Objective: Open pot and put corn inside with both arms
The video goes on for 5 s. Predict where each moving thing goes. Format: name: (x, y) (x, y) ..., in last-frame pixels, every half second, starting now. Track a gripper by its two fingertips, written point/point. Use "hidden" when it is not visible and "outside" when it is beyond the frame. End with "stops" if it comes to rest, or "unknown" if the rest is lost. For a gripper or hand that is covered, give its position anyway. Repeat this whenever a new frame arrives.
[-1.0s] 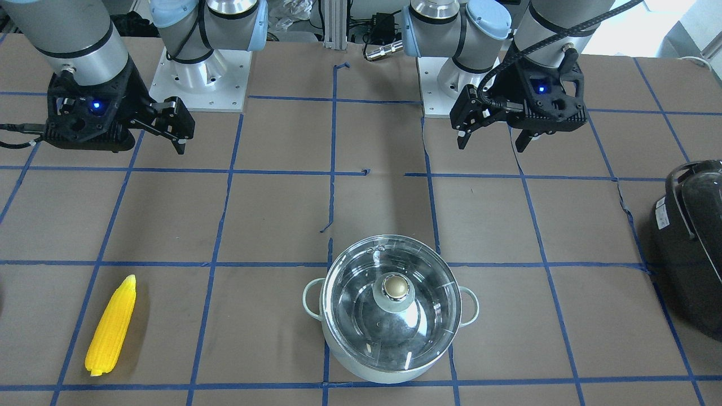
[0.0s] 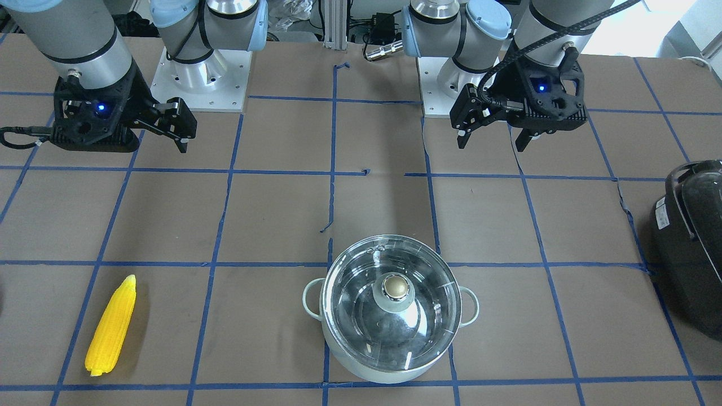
yellow corn cob: (112, 326) (112, 326) (112, 326) (112, 326) (112, 326) (112, 326) (112, 326) (112, 326) (110, 327) (108, 328) (212, 319)
glass pot lid: (390, 301) (390, 301) (390, 301) (390, 301) (390, 301) (390, 301) (390, 301) (390, 301) (429, 299) (486, 297) (510, 284)
robot's left gripper: (515, 150)/(462, 147) (514, 150)/(461, 147) (517, 159)/(464, 158) (514, 200)/(460, 203) (459, 267)/(402, 272) (423, 305)/(368, 304) (420, 299)/(369, 299) (410, 296)/(378, 296) (422, 293)/(394, 293) (503, 288)/(474, 290) (563, 268)/(538, 268)
robot's right gripper: (183, 149)/(125, 147) (183, 144)/(124, 142) (187, 140)/(127, 138) (190, 137)/(131, 137) (181, 154)/(122, 153) (154, 239)/(97, 235) (131, 306)/(78, 300) (130, 326)/(83, 318) (135, 331)/(93, 323) (123, 334)/(102, 329) (161, 325)/(136, 321)

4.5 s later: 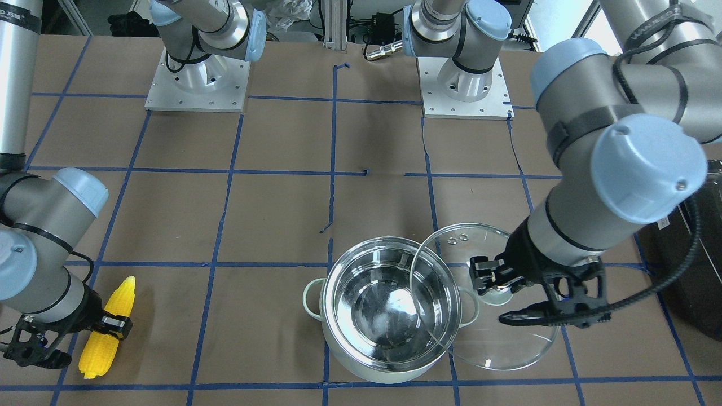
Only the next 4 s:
yellow corn cob: (108, 328) (212, 319) (316, 309) (382, 307) (395, 310) stops
glass pot lid: (486, 297) (510, 284) (534, 272) (544, 265) stops
robot's left gripper: (503, 288)/(474, 290) (563, 268)/(538, 268) (572, 260)/(551, 259) (558, 263)/(538, 262) (565, 263)/(535, 261) (582, 258)/(537, 254) (556, 238)/(503, 232) (485, 190)/(429, 187) (477, 152)/(420, 150)
robot's right gripper: (123, 334)/(102, 329) (161, 325)/(136, 321) (320, 304)/(297, 304) (392, 304)/(373, 306) (408, 311)/(385, 314) (420, 301)/(371, 309) (363, 263)/(307, 267) (260, 210)/(200, 207) (209, 165)/(151, 161)

